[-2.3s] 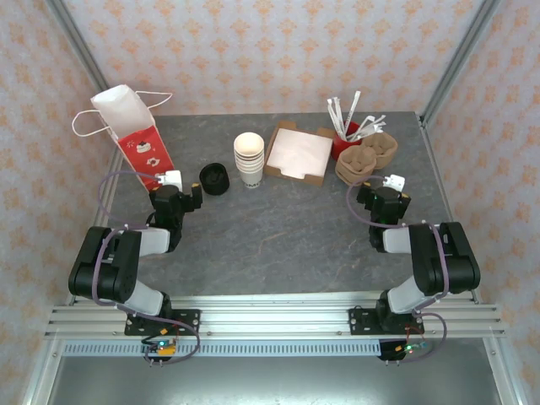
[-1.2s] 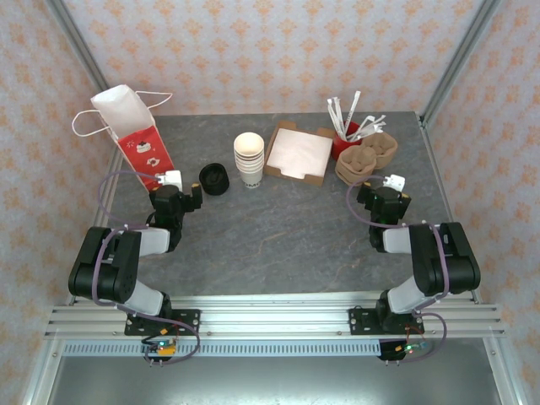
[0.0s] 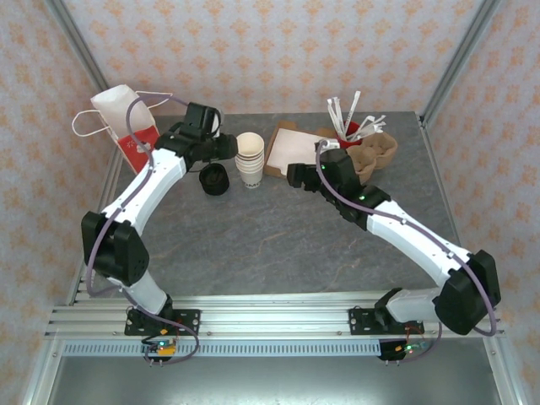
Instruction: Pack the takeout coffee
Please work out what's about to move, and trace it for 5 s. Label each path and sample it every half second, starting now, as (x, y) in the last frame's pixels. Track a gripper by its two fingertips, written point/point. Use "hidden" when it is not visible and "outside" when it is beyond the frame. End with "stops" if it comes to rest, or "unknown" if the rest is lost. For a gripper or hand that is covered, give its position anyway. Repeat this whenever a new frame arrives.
brown paper cup: (250, 152) (250, 152) (250, 152) (250, 151) (249, 146) (247, 145) (260, 186) (273, 228) stops
robot's left gripper: (221, 148)/(232, 147) (229, 145)/(237, 144) (234, 144)/(237, 143) (235, 145)/(237, 144) (234, 138)/(235, 138) (229, 140)/(230, 140) (257, 215)/(257, 215) (258, 219)/(262, 220) (248, 204)/(262, 207) (196, 180)/(215, 176) (208, 177)/(225, 176)
robot's right gripper: (294, 167)/(321, 167) (289, 171)/(316, 170) (286, 176)/(313, 176) (286, 177)/(313, 176) (287, 178)/(314, 178) (303, 169)/(334, 168) (326, 166)/(357, 167) (325, 171)/(356, 173) (322, 172)/(353, 173) (304, 177)/(333, 175) (301, 179)/(330, 178)

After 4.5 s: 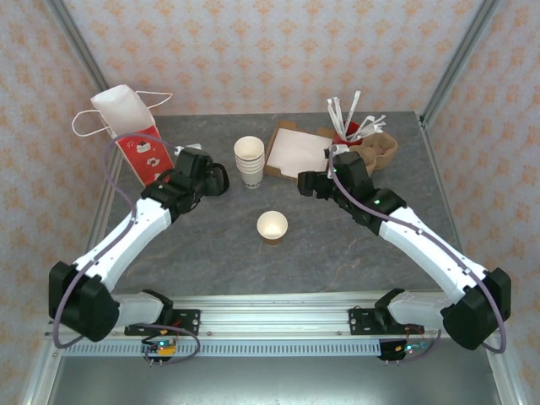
black cup lid: (213, 175) (213, 175) (213, 175) (213, 175) (213, 175) (213, 175) (212, 171) (219, 163) (231, 156) (243, 149) (243, 149)
robot's left gripper: (196, 179)/(216, 176) (208, 177)/(225, 176) (213, 175)/(226, 175) (217, 175)/(227, 174) (218, 175)/(227, 175) (220, 174)/(225, 174) (221, 175)/(222, 175) (216, 157)/(217, 157) (236, 140)/(237, 139) (243, 137)/(243, 136) (244, 137)/(244, 136)
robot's right gripper: (304, 177)/(333, 175) (301, 179)/(330, 178) (302, 180)/(331, 179) (303, 181)/(331, 180) (302, 182)/(331, 181) (302, 183)/(331, 181) (302, 183)/(331, 181) (298, 179)/(325, 181) (275, 142)/(285, 162) (261, 134)/(262, 159) (248, 135)/(248, 160)

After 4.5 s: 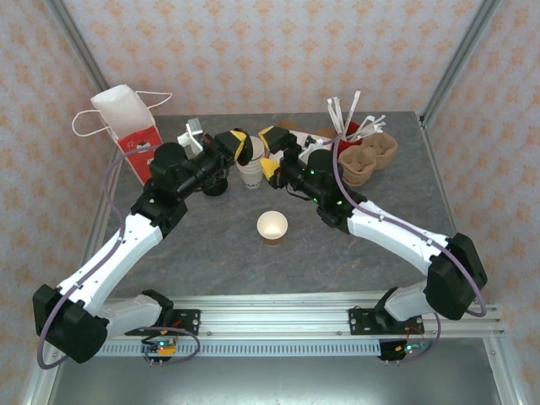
black cup lid: (243, 149) (243, 149) (242, 150) (245, 158) (261, 192) (271, 214) (271, 218) (272, 222) stops
robot's left gripper: (243, 137)/(243, 136) (244, 137)/(244, 136) (243, 137)/(243, 136) (240, 144)/(241, 137) (221, 170)/(234, 158) (217, 181)/(234, 172) (216, 182)/(233, 173) (216, 184)/(233, 175) (216, 185)/(233, 175) (215, 187)/(232, 178) (215, 192)/(232, 183)
robot's right gripper: (261, 134)/(262, 159) (248, 135)/(248, 160) (247, 136)/(245, 156) (247, 140)/(246, 157) (270, 179)/(284, 181) (264, 221)/(279, 210) (267, 222)/(281, 212) (266, 223)/(281, 213) (267, 224)/(281, 214) (268, 227)/(284, 217) (269, 227)/(285, 219)

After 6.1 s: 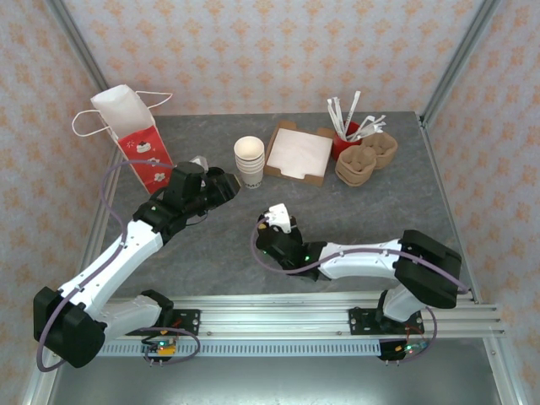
robot's left gripper: (219, 192)/(236, 183) (218, 192)/(236, 183) (218, 192)/(236, 183) (218, 193)/(236, 186) (214, 200)/(234, 195) (212, 200)/(232, 195) (212, 200)/(231, 194) (210, 201)/(230, 196) (210, 203)/(230, 197) stops
robot's right gripper: (266, 225)/(283, 220) (265, 225)/(286, 217) (267, 226)/(290, 216) (270, 222)/(295, 210) (273, 224)/(298, 207) (270, 232)/(293, 213) (272, 233)/(289, 217) stops

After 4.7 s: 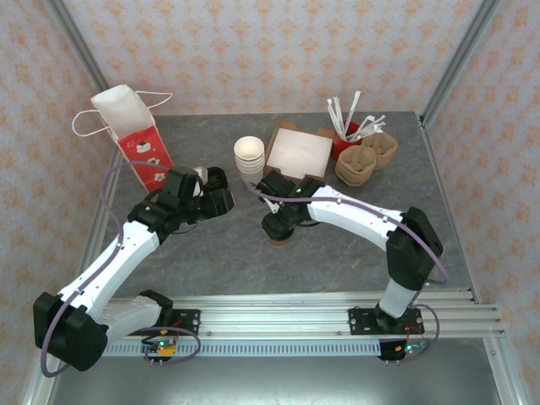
robot's left gripper: (211, 206)/(230, 200) (211, 206)/(230, 200) (210, 206)/(230, 200) (210, 206)/(230, 200) (211, 206)/(230, 200) (213, 205)/(232, 200) (213, 205)/(232, 199) (211, 204)/(231, 199) (220, 215)/(236, 212) (224, 231)/(237, 229) (228, 230)/(237, 229)
robot's right gripper: (275, 233)/(289, 222) (273, 229)/(288, 219) (273, 231)/(292, 219) (273, 233)/(295, 219) (273, 227)/(296, 213) (286, 221)/(307, 221) (279, 222)/(296, 224) (269, 229)/(284, 230) (278, 217)/(299, 217) (287, 217)/(309, 215) (282, 222)/(304, 219)

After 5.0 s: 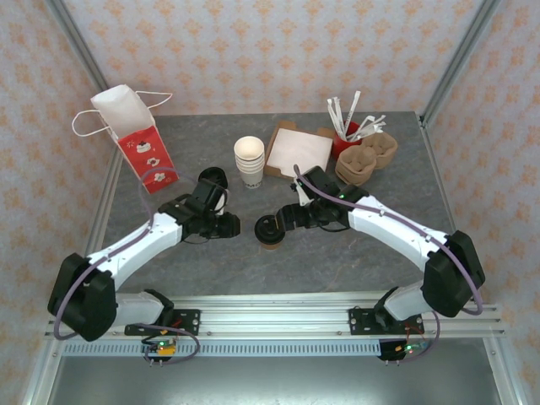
brown paper cup: (270, 232) (270, 232) (270, 232) (270, 232) (270, 232) (270, 232) (269, 232) (260, 233) (242, 234) (235, 235) (235, 235)
black cup lid: (270, 230) (270, 230) (270, 230) (270, 230) (270, 230) (270, 230) (269, 230) (259, 231) (241, 232) (234, 232) (234, 232)
red and white paper bag: (137, 139) (137, 139) (137, 139) (137, 139) (137, 139) (133, 133) (126, 117) (142, 111) (190, 115) (230, 138) (265, 173)
robot's left gripper: (228, 229)/(237, 229) (224, 222)/(234, 221) (186, 164)/(201, 162) (136, 118)/(154, 111) (143, 118)/(154, 115) (145, 115)/(145, 115) (118, 98)/(118, 98) (132, 102)/(132, 102) (165, 105)/(165, 105) (259, 152)/(259, 152) (298, 189)/(298, 189)
robot's right gripper: (282, 222)/(304, 219) (290, 212)/(314, 208) (309, 176)/(336, 174) (304, 175)/(330, 173) (299, 180)/(325, 178) (291, 193)/(315, 190) (273, 223)/(295, 227) (249, 235)/(271, 236) (234, 228)/(257, 227) (342, 175)/(367, 185) (362, 174)/(389, 185)

